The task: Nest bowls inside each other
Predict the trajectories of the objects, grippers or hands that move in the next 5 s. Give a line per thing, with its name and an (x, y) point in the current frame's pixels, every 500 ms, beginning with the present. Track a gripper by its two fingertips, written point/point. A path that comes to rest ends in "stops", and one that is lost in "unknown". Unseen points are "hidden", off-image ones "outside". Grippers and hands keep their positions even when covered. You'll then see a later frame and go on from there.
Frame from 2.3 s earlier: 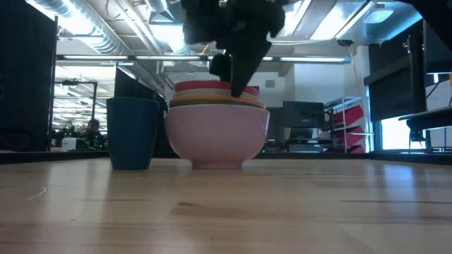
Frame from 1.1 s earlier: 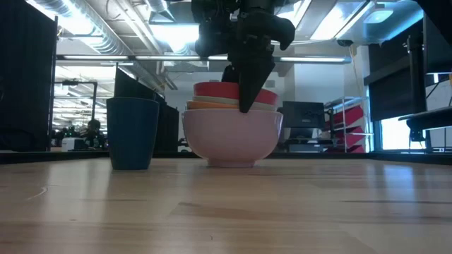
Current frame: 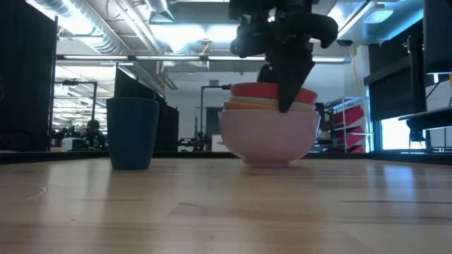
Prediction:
large pink bowl: (269, 138) (276, 137) (280, 137) (274, 137) (268, 136) stops
red bowl: (273, 103) (280, 97) (284, 104) (278, 103) (272, 103) stops
beige bowl: (271, 116) (279, 112) (281, 117) (276, 116) (271, 116) stops
dark blue cup: (132, 133) (132, 133) (132, 133) (132, 133) (132, 133) (132, 133) (133, 132) (165, 128) (169, 135) stops
robot's left gripper: outside outside outside outside (163, 10)/outside (143, 104)/(136, 100) (151, 116)/(148, 115) (170, 117)/(170, 117) (176, 128)/(176, 128) (175, 120)/(173, 119) (154, 40)/(153, 39)
robot's right gripper: (285, 122)/(285, 122) (302, 116)/(302, 116) (305, 114)/(297, 119) (285, 97)/(278, 103) (285, 24)/(279, 34) outside outside outside/(297, 2) outside/(297, 2) outside/(300, 4) outside

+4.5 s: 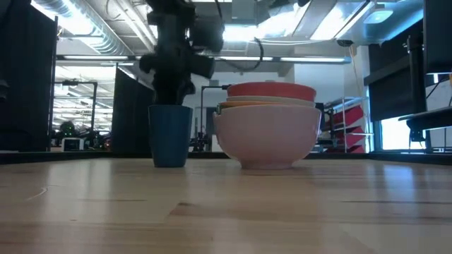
robot's left gripper: (175, 120)/(173, 119) (154, 40)/(153, 39) outside (102, 13)/(102, 13) (98, 7)/(98, 7) (98, 8)/(98, 8) (98, 8)/(98, 8) (101, 13)/(101, 13) (105, 3)/(105, 3) outside (99, 1)/(99, 1)
robot's right gripper: outside/(300, 4) outside outside outside outside (350, 28)/(350, 28) (351, 71)/(351, 71) (354, 74)/(354, 74) stops

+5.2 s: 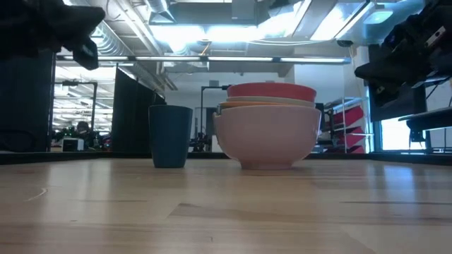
robot's left gripper: (101, 10)/(101, 10) (103, 45)/(103, 45) (109, 55)/(109, 55) stops

